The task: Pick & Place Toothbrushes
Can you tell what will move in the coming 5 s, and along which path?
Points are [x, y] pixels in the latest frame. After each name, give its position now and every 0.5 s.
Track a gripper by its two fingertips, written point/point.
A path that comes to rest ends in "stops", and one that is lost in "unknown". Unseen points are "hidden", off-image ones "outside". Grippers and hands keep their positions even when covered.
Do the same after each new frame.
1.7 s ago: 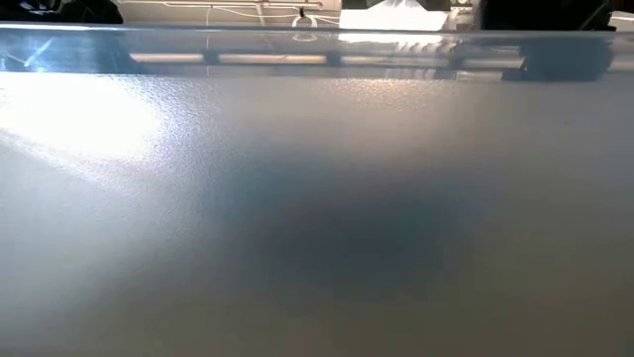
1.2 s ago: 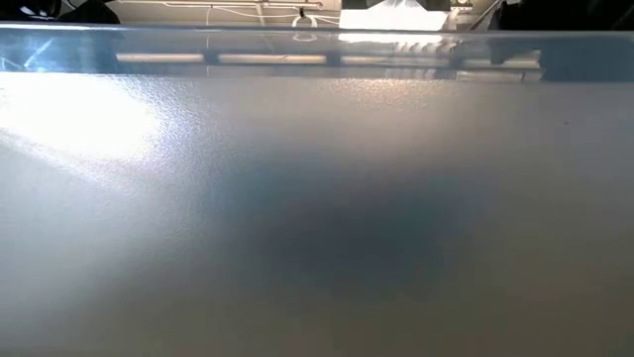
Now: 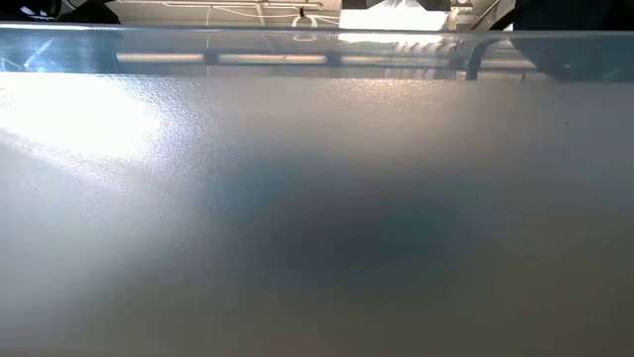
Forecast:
packaged toothbrush: hidden hidden hidden hidden hidden [384, 48] [398, 44] [388, 45] [380, 38] [361, 29] [295, 26]
right gripper: outside outside outside outside outside [404, 73]/[416, 69] [388, 40]/[401, 34] [375, 33]/[390, 27] [362, 27]/[380, 20] [345, 25]/[366, 18] [313, 44]/[332, 38]

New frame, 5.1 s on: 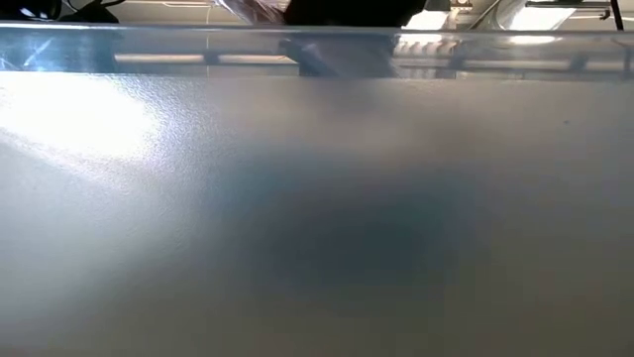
packaged toothbrush: [282, 26] [297, 113] [312, 200] stops
right gripper: [307, 48]/[325, 42] [315, 78]/[343, 75] [322, 109]/[362, 109] [329, 76]/[360, 75] [336, 43]/[358, 42] [344, 10]/[357, 8] [407, 15]/[420, 12] [466, 29]/[490, 25] [497, 38]/[533, 31] [500, 50]/[534, 43] [503, 62]/[535, 56]

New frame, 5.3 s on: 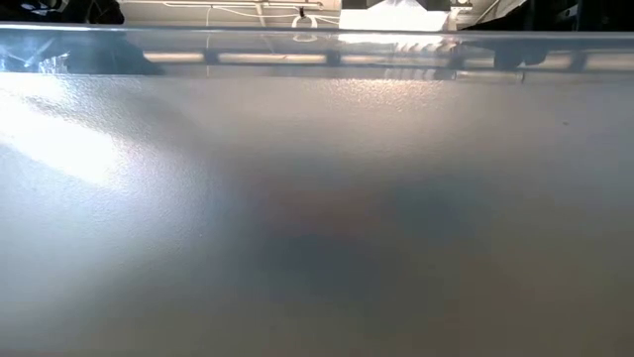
right gripper: [505, 69]/[535, 63] [508, 63]/[534, 63] [510, 62]/[534, 62] [506, 65]/[530, 66] [483, 78]/[510, 82] [464, 92]/[495, 92] outside outside outside outside outside

